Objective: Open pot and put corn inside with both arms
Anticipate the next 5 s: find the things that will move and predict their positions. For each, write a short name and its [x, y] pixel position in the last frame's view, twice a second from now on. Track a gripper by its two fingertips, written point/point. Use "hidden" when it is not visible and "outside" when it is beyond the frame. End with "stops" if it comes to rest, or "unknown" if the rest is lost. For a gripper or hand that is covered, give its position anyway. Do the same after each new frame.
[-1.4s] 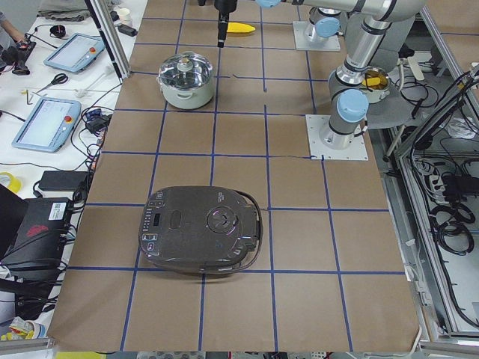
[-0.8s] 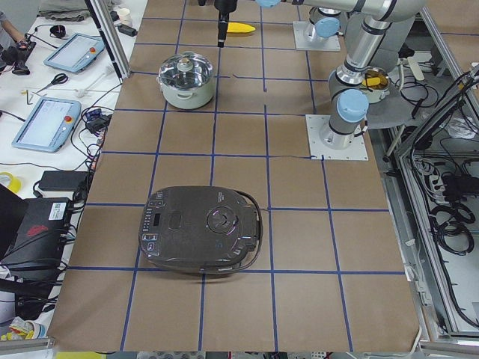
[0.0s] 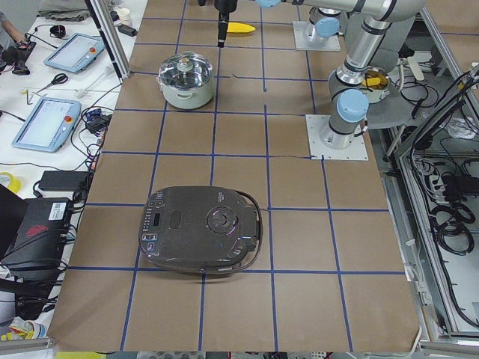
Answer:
right gripper: [221, 48]/[222, 40] [221, 48]/[222, 40] [221, 48]/[222, 40] [221, 48]/[222, 40] [221, 48]/[222, 40] [221, 48]/[222, 40] [212, 51]/[213, 43] [199, 56]/[200, 48] [186, 60]/[187, 52] [182, 63]/[183, 56] [183, 66]/[184, 59]

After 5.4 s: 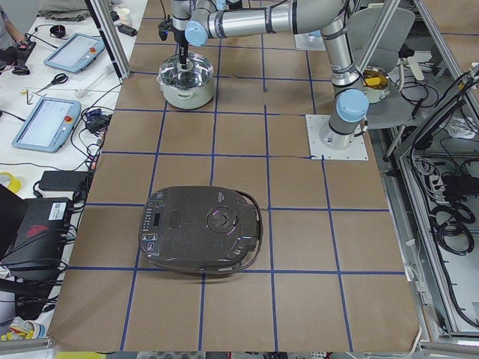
glass pot lid: [186, 70] [186, 82] [186, 94] [186, 106] [194, 134] [202, 149] [207, 152] [210, 154] stops
yellow corn cob: hidden hidden hidden [216, 4] [205, 11] [198, 18] [194, 27] [189, 40] [182, 52] [181, 64] [186, 79]
left gripper: [237, 30]/[237, 25] [230, 23]/[230, 19] [223, 17]/[223, 12] [216, 10]/[217, 5] [204, 17]/[206, 11] [197, 25]/[199, 18] [193, 34]/[195, 27] [187, 46]/[189, 39] [181, 58]/[182, 51] [178, 63]/[179, 56] [178, 61]/[180, 53]
right gripper: [183, 68]/[184, 62] [183, 80]/[184, 74] [182, 92]/[183, 86] [182, 103]/[183, 97] [192, 133]/[192, 127] [199, 148]/[200, 142] [205, 152]/[206, 145] [207, 153]/[208, 147] [207, 155]/[208, 148] [205, 155]/[206, 147] [200, 153]/[201, 143]

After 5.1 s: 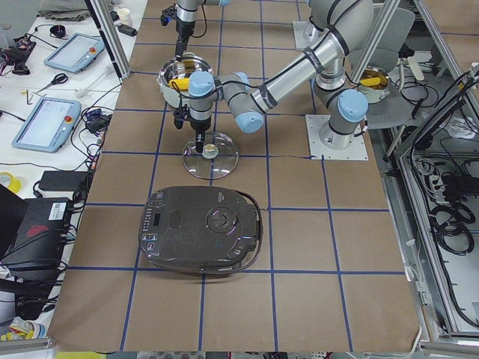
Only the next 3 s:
right gripper: [199, 153]/[200, 142] [202, 116]/[203, 107] [204, 80]/[205, 71] [214, 63]/[214, 54] [224, 50]/[225, 42] stops

